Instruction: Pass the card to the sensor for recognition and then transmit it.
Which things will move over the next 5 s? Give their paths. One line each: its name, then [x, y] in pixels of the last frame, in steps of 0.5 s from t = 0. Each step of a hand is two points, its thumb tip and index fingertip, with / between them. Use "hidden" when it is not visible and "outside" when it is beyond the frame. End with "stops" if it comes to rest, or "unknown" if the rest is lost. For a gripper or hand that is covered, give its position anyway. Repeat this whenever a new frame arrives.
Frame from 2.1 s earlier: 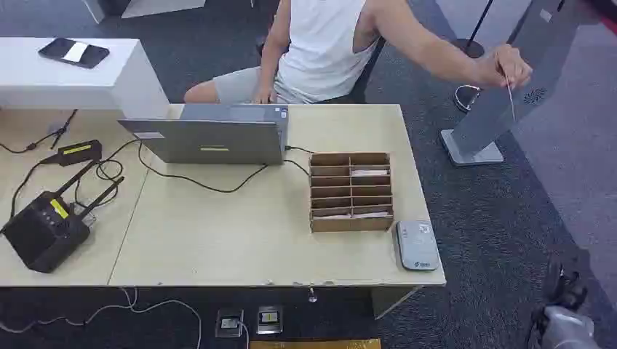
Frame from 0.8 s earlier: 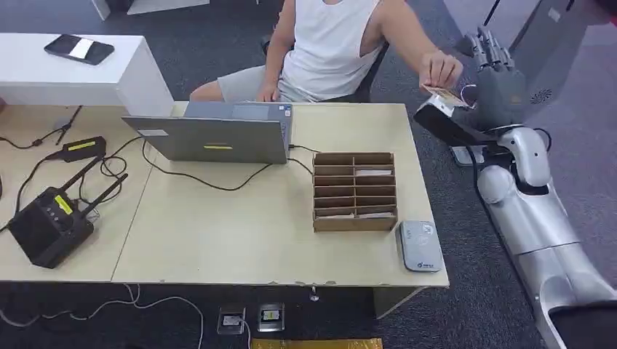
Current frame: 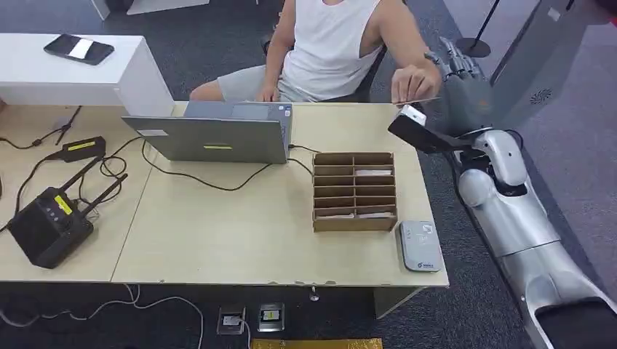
gold patterned card: [416, 101] [420, 95] [424, 115] [437, 169] [434, 192] [429, 203] [428, 213] [428, 221] [426, 163] [425, 89] [396, 57]
right robot hand: [426, 55]/[442, 39] [424, 83]/[421, 77] [424, 111]/[424, 103] [436, 166]/[440, 156] [432, 188]/[436, 180] [427, 200]/[429, 193] [426, 210]/[428, 203] [427, 218]/[430, 211] [426, 160]/[427, 153] [424, 86]/[424, 78] [396, 54]/[397, 45]
human hand on the right: [395, 101]/[403, 100] [399, 101]/[408, 100] outside outside outside outside outside outside outside outside [373, 58]/[389, 57]

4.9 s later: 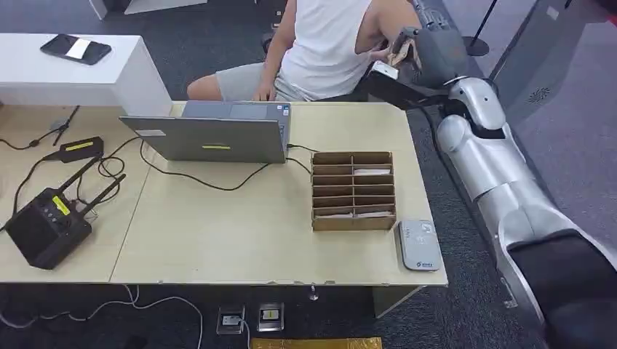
gold patterned card: [398, 55] [388, 67] [331, 98] [319, 121] [315, 125] stops
right robot hand: [398, 51]/[398, 42] [389, 64]/[390, 54] [377, 91]/[394, 40] [386, 142]/[402, 97] [390, 193]/[405, 143] [393, 212]/[395, 173] [380, 236]/[381, 177] [367, 242]/[366, 183] [366, 238]/[366, 184] [369, 234]/[369, 191] [373, 230]/[368, 211]
human hand on the left: [274, 97]/[266, 104] [274, 97]/[266, 104] [267, 96]/[256, 102] [241, 101]/[233, 107] [260, 93]/[254, 99] [261, 94]/[255, 100] [260, 93]/[255, 99] [263, 92]/[257, 99] [265, 92]/[258, 98] [262, 94]/[253, 100] [260, 94]/[249, 101]
human hand on the right: [372, 55]/[390, 54] [379, 69]/[386, 67] [335, 92]/[337, 99] [324, 117]/[320, 123] [321, 122]/[321, 130] [318, 123]/[315, 134] stops

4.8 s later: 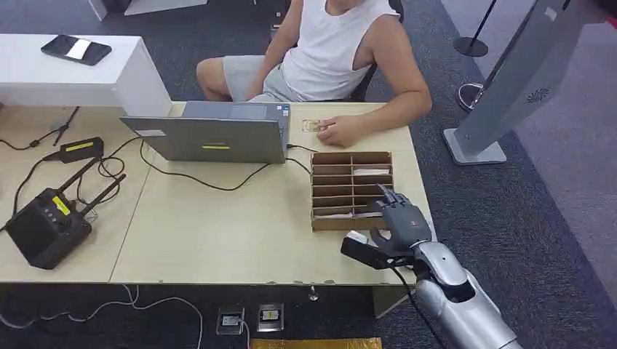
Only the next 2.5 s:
white card: [372, 215] [375, 226] [391, 166] [403, 94] [390, 89] [380, 98]
right robot hand: [372, 230]/[367, 204] [374, 228]/[370, 222] [387, 162]/[381, 156] [396, 86]/[388, 79] [392, 85]/[388, 73] [389, 97]/[388, 83]
human hand on the right: [318, 124]/[316, 135] [318, 125]/[316, 135] [327, 110]/[327, 120] [356, 75]/[368, 83] [368, 84]/[385, 83] [369, 100]/[385, 94]

